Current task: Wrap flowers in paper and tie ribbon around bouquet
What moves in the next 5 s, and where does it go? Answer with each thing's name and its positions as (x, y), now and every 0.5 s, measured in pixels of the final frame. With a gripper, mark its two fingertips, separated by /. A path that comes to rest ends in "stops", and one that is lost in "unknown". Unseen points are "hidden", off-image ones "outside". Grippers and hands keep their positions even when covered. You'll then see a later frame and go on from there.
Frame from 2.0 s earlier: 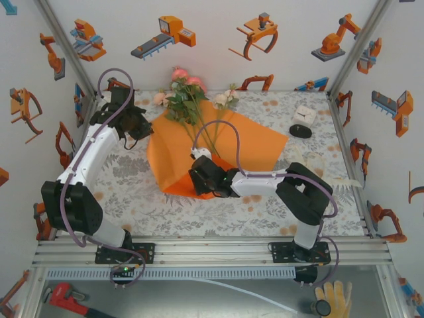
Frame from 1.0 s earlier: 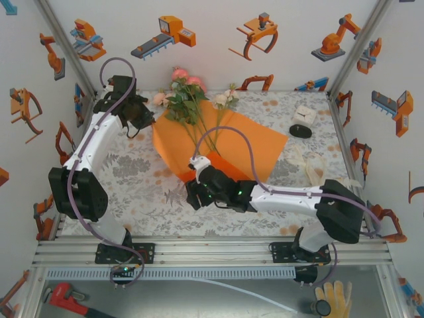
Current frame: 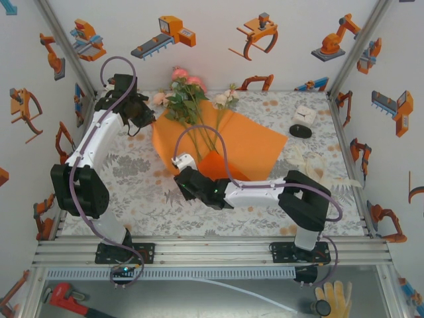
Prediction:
robot's left gripper: (144, 113)/(146, 111) (141, 110)/(149, 102) (139, 131)/(150, 123) (147, 138)/(157, 131) (158, 135)/(164, 131) (165, 125)/(169, 122) (158, 123)/(161, 121) (154, 126)/(157, 124) (152, 127)/(155, 125) stops
robot's right gripper: (179, 180)/(188, 175) (191, 174)/(192, 173) (199, 171)/(200, 171) (197, 166)/(199, 165) (201, 168)/(203, 168) (197, 170)/(202, 168) (194, 170)/(198, 169) (199, 165)/(209, 162) (178, 173)/(185, 171) (178, 173)/(186, 171) (194, 167)/(195, 167)

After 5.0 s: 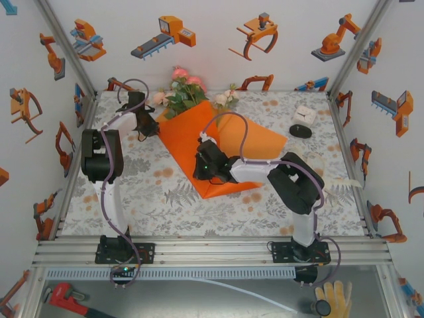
robot's left gripper: (151, 127)/(153, 124) (148, 126)/(151, 124) (147, 124)/(150, 122) (144, 126)/(147, 123) (170, 136)/(173, 134) (164, 138)/(167, 136) (160, 134)/(162, 132) (154, 119)/(157, 116) (181, 159)/(184, 157) (188, 162)/(191, 160) (184, 151)/(187, 150)
robot's right gripper: (194, 167)/(195, 166) (197, 170)/(199, 169) (190, 179)/(193, 178) (193, 182)/(195, 182) (198, 184)/(200, 184) (199, 182)/(201, 183) (204, 183)/(206, 184) (206, 174)/(208, 175) (208, 167)/(211, 167) (215, 171)/(218, 171) (200, 179)/(203, 179)

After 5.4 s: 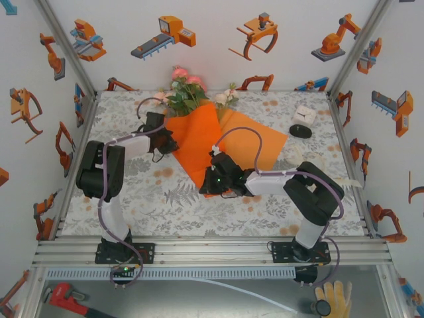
robot's left gripper: (170, 141)/(173, 139) (154, 125)/(156, 122) (141, 116)/(147, 110) (161, 127)/(169, 122) (196, 168)/(207, 167) (200, 169)/(210, 167) (198, 168)/(207, 167) (198, 168)/(207, 167) (198, 168)/(207, 167) (195, 166)/(205, 164) (187, 165)/(198, 162)
robot's right gripper: (201, 182)/(204, 182) (202, 183)/(205, 184) (202, 176)/(208, 177) (253, 143)/(264, 148) (280, 152)/(288, 158) (231, 166)/(238, 170) (226, 173)/(233, 177) (237, 169)/(245, 172) (254, 166)/(262, 170) (226, 184)/(234, 186) (221, 177)/(229, 178)

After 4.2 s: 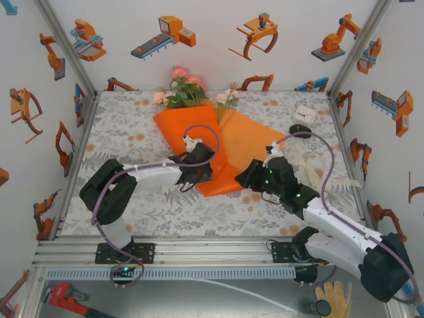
robot's left gripper: (198, 168)/(208, 166) (189, 164)/(200, 161) (186, 167)/(197, 165) (201, 178)/(211, 178) (209, 179)/(218, 180) (208, 178)/(217, 179) (208, 178)/(217, 179) (204, 177)/(216, 178) (217, 159)/(233, 164) (208, 157)/(224, 164) (203, 153)/(219, 159)
robot's right gripper: (241, 168)/(249, 171) (223, 183)/(231, 184) (223, 176)/(231, 178) (221, 169)/(229, 171) (226, 163)/(233, 165) (237, 169)/(244, 173) (245, 163)/(250, 169) (254, 159)/(258, 165) (253, 158)/(258, 164) (253, 158)/(258, 164) (257, 159)/(262, 165)

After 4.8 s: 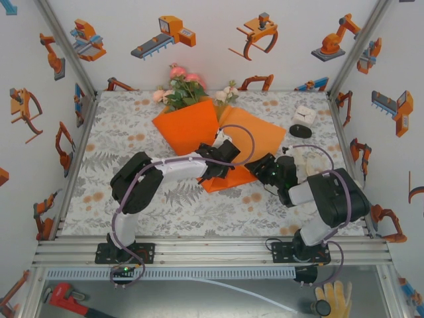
robot's left gripper: (204, 154)/(220, 160) (201, 153)/(218, 157) (197, 156)/(214, 159) (202, 158)/(220, 160) (195, 159)/(213, 162) (192, 154)/(210, 156) (193, 153)/(210, 154) stops
robot's right gripper: (254, 159)/(259, 165) (244, 157)/(251, 161) (228, 165)/(237, 167) (227, 161)/(235, 163) (229, 163)/(238, 166) (229, 159)/(238, 161) (268, 151)/(281, 158) (275, 124)/(290, 130) (274, 124)/(288, 129) (269, 126)/(277, 130) (259, 138)/(266, 143)

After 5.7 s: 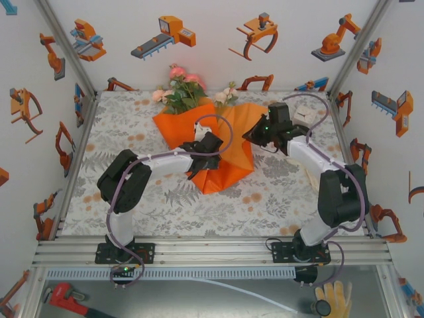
orange wrapping paper: (209, 139) (204, 139) stops
robot's left gripper: (193, 152)/(211, 153) (196, 151)/(214, 152) (192, 148)/(211, 148) (193, 143)/(212, 142) (190, 150)/(202, 149) (199, 147)/(212, 145) (189, 144)/(201, 141) (193, 139)/(201, 136) (193, 136)/(196, 136) (210, 150)/(213, 150) (211, 156)/(214, 155)
robot's right gripper: (251, 129)/(251, 129) (242, 124)/(242, 124) (230, 116)/(230, 116) (229, 118)/(229, 118) (229, 119)/(229, 119) (229, 118)/(229, 118) (229, 119)/(229, 119) (229, 120)/(229, 120) (229, 121)/(229, 121) (233, 120)/(233, 120) (230, 114)/(230, 114)

